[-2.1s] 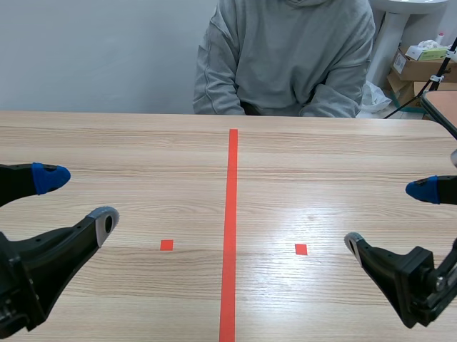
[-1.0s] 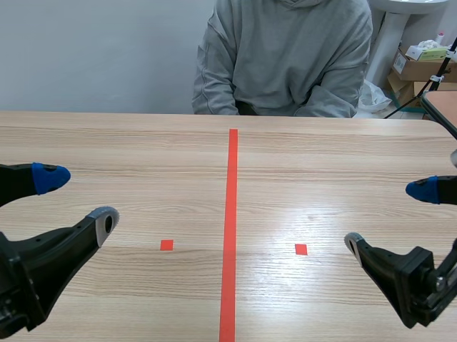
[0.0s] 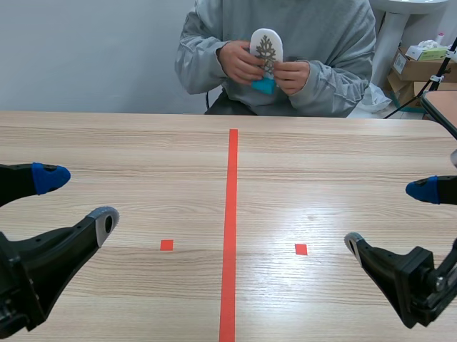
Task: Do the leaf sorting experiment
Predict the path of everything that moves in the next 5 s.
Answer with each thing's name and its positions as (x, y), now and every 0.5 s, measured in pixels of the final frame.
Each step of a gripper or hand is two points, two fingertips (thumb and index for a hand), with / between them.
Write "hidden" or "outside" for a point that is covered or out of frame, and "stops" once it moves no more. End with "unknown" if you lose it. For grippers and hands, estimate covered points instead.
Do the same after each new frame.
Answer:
large white fern-leaf plaque with blue brick: (266, 61) (242, 128) (235, 172) (233, 210) (232, 217) stops
hand on the left: (252, 45)/(265, 63) (225, 119)/(243, 130) (204, 114)/(215, 127) (183, 91)/(186, 105) (223, 108)/(218, 116) (254, 114)/(248, 120) (267, 92)/(262, 99) (319, 2)/(323, 13) outside outside outside
hand on the right: (281, 61)/(274, 66) outside outside outside outside outside outside (323, 0)/(326, 9) outside outside outside
robot's left gripper: (66, 177)/(108, 208) (66, 177)/(108, 208) (66, 177)/(108, 208) (66, 177)/(108, 208) (66, 177)/(108, 208) (66, 177)/(108, 208) (66, 177)/(108, 208) (67, 174)/(109, 205) (85, 182)/(119, 215) (123, 191)/(147, 226) (181, 203)/(201, 237)

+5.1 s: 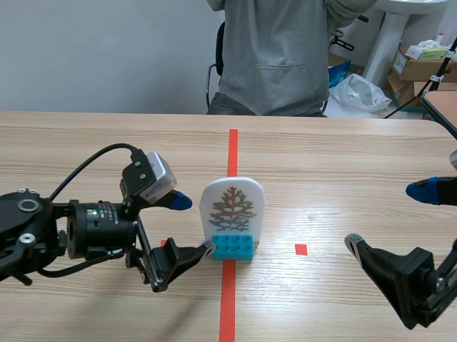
large white fern-leaf plaque with blue brick: (232, 217) (232, 217) (233, 219) (234, 222) (235, 223) (202, 196) (161, 162) (113, 161) (66, 159) (35, 160) (31, 163)
hand on the right: outside outside outside outside (288, 113)/(303, 120) (284, 114)/(301, 119) (278, 115)/(298, 118) (278, 115)/(299, 118) (278, 115)/(300, 118) (281, 115)/(302, 119) (287, 115)/(306, 120)
robot's left gripper: (190, 206)/(210, 240) (215, 207)/(236, 240) (234, 218)/(249, 241) (238, 223)/(243, 231) (240, 227)/(240, 228) (239, 225)/(240, 225) (171, 170)/(171, 170) (92, 162)/(92, 163) (70, 160)/(71, 160) (34, 164)/(35, 164) (35, 169)/(36, 169)
robot's right gripper: (358, 230)/(417, 188) (358, 230)/(417, 188) (358, 230)/(417, 188) (358, 230)/(417, 188) (358, 230)/(417, 188) (358, 230)/(417, 188) (358, 230)/(417, 188) (357, 226)/(417, 184) (357, 219)/(417, 178) stops

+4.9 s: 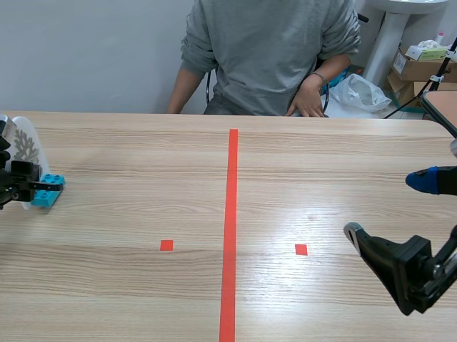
large white fern-leaf plaque with blue brick: (30, 162) (36, 166) (34, 170) (31, 170) (31, 170) (30, 172) (30, 174) stops
small white round-leaf plaque: hidden hidden hidden hidden (196, 115) (208, 147) (219, 179) (231, 209) (239, 225) (234, 227) (234, 227)
hand on the left: outside (174, 118)/(159, 118) (196, 117)/(185, 125) (190, 118)/(180, 127) (195, 106)/(188, 115) (210, 136)/(198, 146) (225, 165)/(208, 177) (239, 193)/(218, 206) (248, 212)/(226, 221) (251, 190)/(225, 198) (250, 95)/(236, 97)
hand on the right: (287, 115)/(306, 120) (287, 115)/(306, 120) (286, 115)/(306, 120) (286, 115)/(306, 120) (286, 115)/(306, 120) (293, 116)/(310, 123) (300, 117)/(313, 126) (306, 118)/(316, 128) (306, 118)/(316, 128) (305, 118)/(316, 128) (302, 117)/(314, 127)
robot's left gripper: (31, 168)/(32, 168) (40, 172)/(40, 172) (25, 171)/(55, 176) (4, 165)/(52, 169) outside/(42, 151) (52, 131)/(102, 159) (106, 174)/(151, 212) (86, 205)/(133, 239) (81, 204)/(128, 231) (81, 203)/(128, 231) (81, 199)/(128, 227)

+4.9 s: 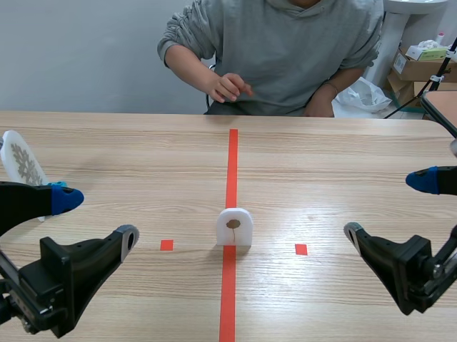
hand on the left: (251, 93)/(239, 95) (242, 104)/(227, 108) (236, 110)/(221, 116) (234, 109)/(221, 116) (234, 108)/(221, 116) (227, 102)/(221, 114) outside outside outside outside outside
hand on the right: (303, 118)/(314, 128) (299, 113)/(312, 122) (295, 113)/(310, 119) (293, 115)/(308, 120) (293, 115)/(308, 120) (294, 112)/(303, 118) (308, 108)/(313, 116) (303, 105)/(308, 111) (296, 103)/(303, 108) stops
robot's right gripper: (357, 219)/(417, 178) (357, 219)/(417, 178) (357, 219)/(417, 178) (357, 219)/(417, 178) (358, 223)/(417, 180) (362, 229)/(420, 184) (364, 199)/(417, 153) (313, 206)/(353, 162) (286, 212)/(314, 163) (245, 232)/(267, 180) (219, 245)/(240, 192)

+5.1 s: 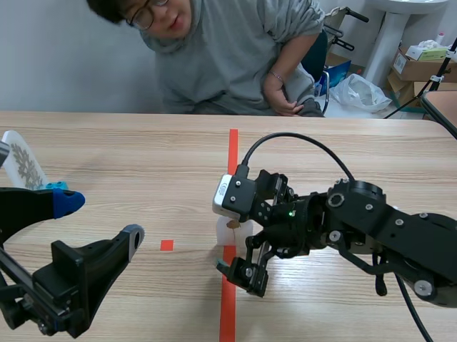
small white round-leaf plaque: (234, 227) (234, 227) (234, 229) (233, 228) (249, 224) (325, 205) (401, 186) (445, 178) (452, 191) (443, 201) (439, 200)
hand on the left: outside (173, 113)/(159, 113) outside outside (231, 115)/(222, 122) outside outside outside outside outside outside
hand on the right: (296, 103)/(302, 108) (311, 106)/(309, 115) (301, 113)/(306, 121) (296, 113)/(302, 120) (294, 112)/(299, 119) (293, 114)/(295, 122) (292, 115)/(291, 124) outside outside outside outside
robot's right gripper: (219, 251)/(240, 198) (225, 242)/(238, 208) (226, 227)/(230, 217) (227, 223)/(228, 221) (233, 210)/(235, 208) (318, 162)/(320, 161) (414, 149)/(417, 149) (447, 167)/(450, 167) outside (447, 188)/outside (428, 182)/outside

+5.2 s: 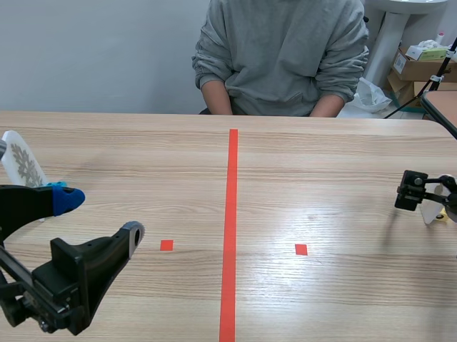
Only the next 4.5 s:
small white maple-leaf plaque: hidden hidden hidden hidden (260, 92) (257, 75) (227, 157) (234, 203) (234, 217) (231, 211)
hand on the left: outside outside outside outside (256, 91)/(260, 105) (255, 76)/(261, 90) (228, 147)/(216, 170) (245, 195)/(222, 209) (251, 211)/(221, 219) (251, 214)/(218, 218)
robot's right gripper: (414, 180)/outside (417, 187)/outside (420, 168)/outside (368, 130)/(446, 95) (323, 225)/(380, 172) (334, 246)/(393, 203) (353, 258)/(410, 218) (351, 251)/(409, 212) (350, 244)/(409, 205) (350, 244)/(409, 205)

